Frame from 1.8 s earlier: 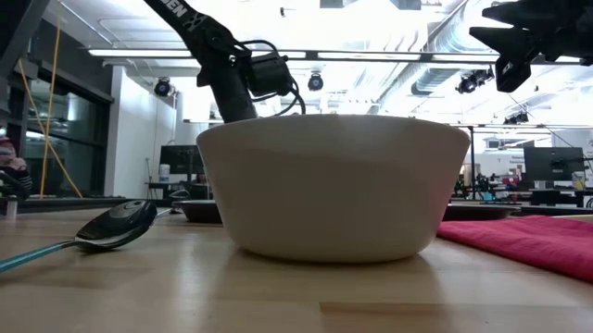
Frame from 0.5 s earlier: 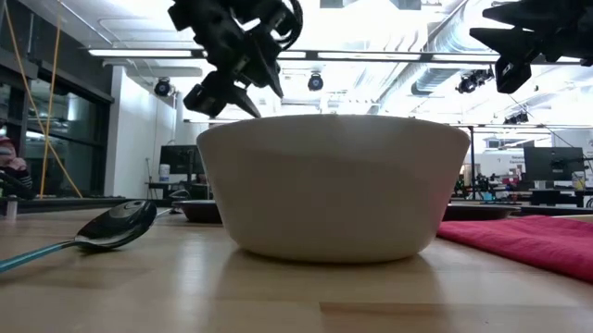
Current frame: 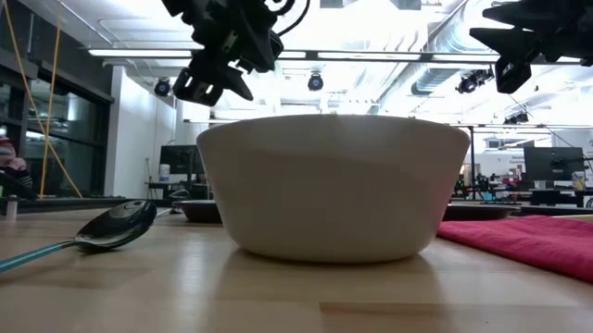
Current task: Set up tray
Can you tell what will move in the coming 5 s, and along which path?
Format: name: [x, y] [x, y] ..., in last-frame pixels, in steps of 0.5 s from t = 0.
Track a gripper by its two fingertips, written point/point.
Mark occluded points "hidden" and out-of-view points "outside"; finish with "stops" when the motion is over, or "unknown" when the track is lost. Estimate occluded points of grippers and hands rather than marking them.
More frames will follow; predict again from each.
white bowl: [333, 186] [333, 186] [333, 186] [333, 186] [333, 186] [337, 186] [360, 186] [382, 187] [396, 187] stops
robot's left gripper: [249, 98]/[270, 66] [253, 92]/[274, 58] [255, 98]/[276, 66] [208, 129]/[229, 107] [188, 134]/[223, 112] [198, 136]/[242, 116] [202, 159]/[254, 136] [221, 154]/[272, 129] [220, 154]/[272, 129] [219, 184]/[274, 160] [219, 185]/[274, 161]
robot's right gripper: [483, 13]/[474, 27] [483, 14]/[474, 27] [482, 17]/[474, 30] [482, 17]/[474, 31] [481, 27]/[473, 40] [479, 41]/[472, 53] [479, 46]/[472, 58] [476, 53]/[469, 64] stops

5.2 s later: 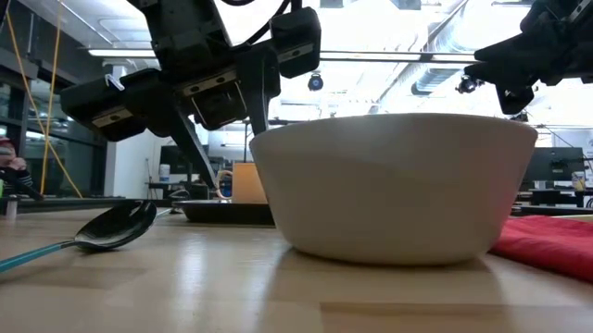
white bowl: [392, 187] [379, 187] [360, 187] [340, 187] [325, 187] [332, 185] [352, 143] [367, 95] [378, 59] [374, 63] [365, 80]
robot's left gripper: [216, 186]/[271, 163] [220, 187]/[273, 166] [199, 192]/[254, 175] [190, 197]/[245, 181] [221, 192]/[232, 189] [224, 190]/[229, 189] [253, 164]/[255, 163] [267, 92]/[269, 91] [296, 73]/[297, 72] [297, 80]/[299, 80] [294, 90]/[295, 89]
robot's right gripper: [475, 56]/[468, 66] [474, 56]/[468, 67] [474, 57]/[468, 67] [474, 57]/[468, 67] [474, 57]/[468, 67] [474, 56]/[468, 67] [479, 37]/[471, 50] outside/[468, 1] [452, 4]/[448, 17] [447, 43]/[447, 54] [438, 37]/[438, 50]

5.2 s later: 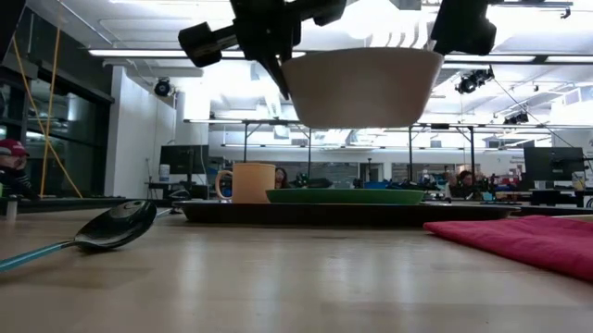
white bowl: [361, 87] [365, 89] [370, 90] [373, 91] [373, 95] [385, 103] [397, 116] [387, 117] [365, 126] [350, 143] [344, 152]
robot's left gripper: [291, 95]/[292, 94] [298, 97]/[299, 96] [308, 95]/[309, 94] [309, 95]/[310, 95] [310, 96]/[311, 95] [305, 97]/[321, 89] [315, 86]/[331, 76] [282, 77]/[298, 68] [224, 90]/[237, 87] [209, 81]/[221, 78] [186, 87]/[195, 79]
robot's right gripper: [435, 38]/[436, 51] [424, 50]/[426, 61] [416, 68]/[419, 77] [412, 88]/[416, 94] [412, 93]/[412, 94] [412, 95]/[412, 95] [419, 104]/[419, 104] [400, 103]/[400, 103] [384, 119]/[384, 119] [374, 132]/[374, 132] [373, 135]/[373, 135]

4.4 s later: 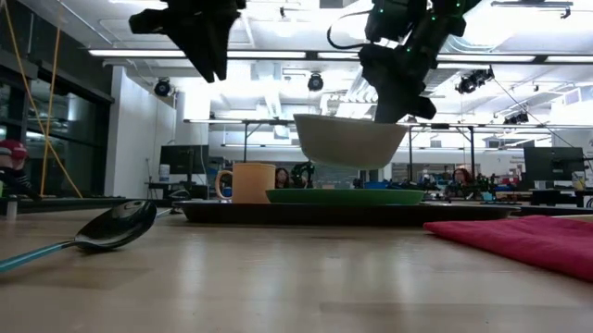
white bowl: [351, 142] [345, 150] [339, 158] [334, 166] [336, 172] [340, 177] [341, 178] [340, 182] stops
robot's left gripper: [213, 82]/[225, 79] [190, 85]/[199, 78] [173, 81]/[179, 71] [151, 78]/[154, 67] [150, 75]/[151, 63] [156, 87]/[156, 75] [149, 78]/[147, 66] [142, 80]/[139, 67] [141, 88]/[138, 76] stops
robot's right gripper: [374, 131]/[374, 131] [374, 134]/[374, 134] [367, 149]/[367, 149] [362, 160]/[362, 160] [367, 163]/[367, 163] [372, 165]/[372, 165] [372, 165]/[372, 165] [372, 178]/[372, 178] stops

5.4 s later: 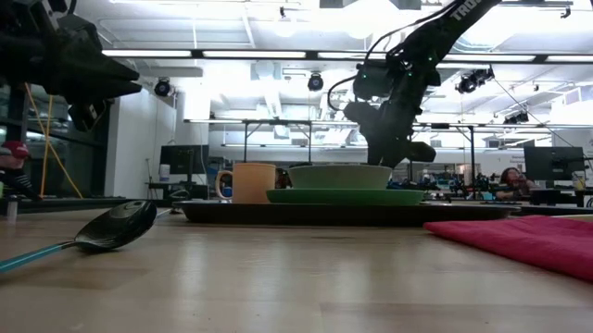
robot's right gripper: [368, 175]/[374, 178] [370, 168]/[376, 172] [396, 153]/[402, 157] [447, 120]/[455, 125] [505, 99]/[513, 104] [565, 136]/[574, 140] outside [590, 203]/outside [577, 217]/[591, 224] [579, 244]/outside [579, 247]/[589, 252]

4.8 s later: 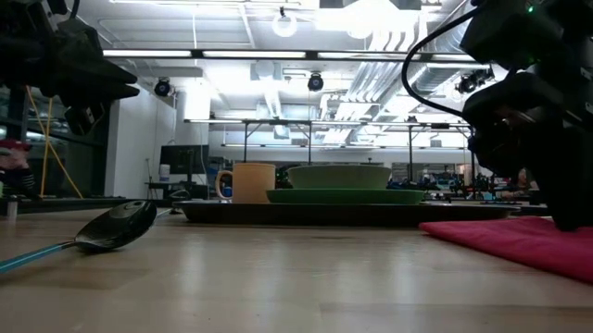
red cloth napkin: [540, 242] [543, 241] [543, 241] [547, 236] [546, 214] [538, 210] [531, 207] [524, 203] [520, 200] [515, 197] [507, 198]
robot's right gripper: [573, 243]/[588, 250] [584, 253]/[585, 254] [591, 253]/[591, 253] [582, 215]/[583, 215] [573, 167]/[573, 167] [541, 167]/[541, 167] [508, 175]/[508, 175] [503, 180]/[503, 180] [510, 182]/[510, 182] [488, 174]/[488, 174] [468, 169]/[468, 169]

